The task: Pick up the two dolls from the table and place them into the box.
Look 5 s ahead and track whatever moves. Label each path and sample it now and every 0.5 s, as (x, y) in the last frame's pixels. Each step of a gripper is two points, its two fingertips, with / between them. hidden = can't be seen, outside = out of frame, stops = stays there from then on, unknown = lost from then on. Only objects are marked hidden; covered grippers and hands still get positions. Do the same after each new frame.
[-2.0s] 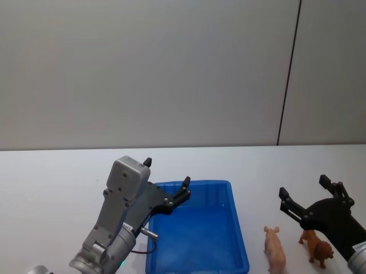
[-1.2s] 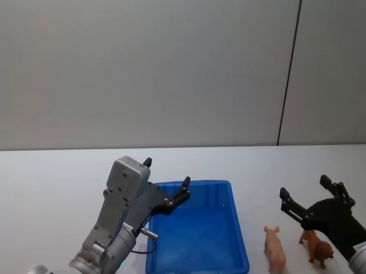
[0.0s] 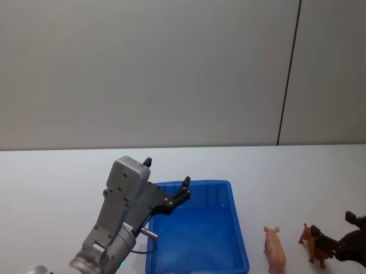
brown toy lion: (316, 246) (316, 246) (316, 246) (313, 239) (303, 207) (266, 178) (226, 193) (203, 233) (190, 252) stops
robot's right gripper: (312, 229)/(345, 216) (310, 245)/(341, 231) (305, 249)/(328, 239) (308, 245)/(321, 239) (299, 212)/(313, 204) (260, 179)/(273, 171) (218, 184)/(229, 176) (203, 198)/(225, 181) (229, 201)/(256, 181) (257, 216)/(284, 196) (266, 241)/(294, 223)

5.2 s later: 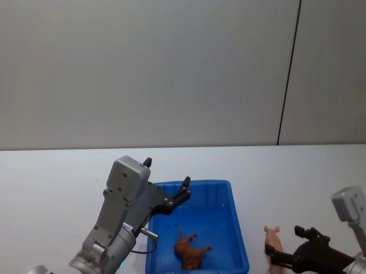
pink toy pig: (274, 251) (274, 251) (275, 247) (273, 223) (252, 205) (220, 191) (209, 219) (205, 243) stops
robot's left gripper: (149, 161)/(185, 179) (149, 161)/(185, 179) (149, 161)/(185, 179) (149, 161)/(185, 179) (149, 161)/(185, 179) (149, 161)/(185, 179) (149, 161)/(185, 179) (149, 161)/(185, 179) (149, 161)/(185, 179) (133, 164)/(170, 182) (90, 191)/(130, 204)
robot's right gripper: (267, 248)/(294, 230) (263, 258)/(289, 242) (265, 256)/(280, 247) (269, 236)/(280, 230) (251, 200)/(262, 193) (215, 194)/(225, 187) (193, 203)/(214, 186) (217, 205)/(243, 185) (247, 207)/(275, 188) (258, 208)/(286, 189) (261, 208)/(289, 190)

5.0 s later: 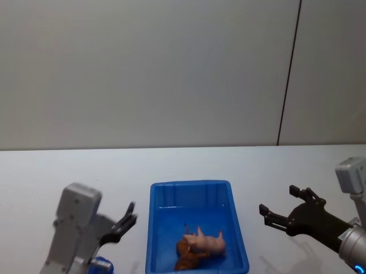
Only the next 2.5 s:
round blue toy: (101, 268) (101, 268) (101, 268) (99, 268) (103, 252) (125, 217)
robot's left gripper: (90, 191)/(130, 204) (67, 236)/(107, 245) (76, 256)/(114, 265) (80, 263)/(113, 271) (89, 250)/(110, 256) (114, 207)/(131, 214)

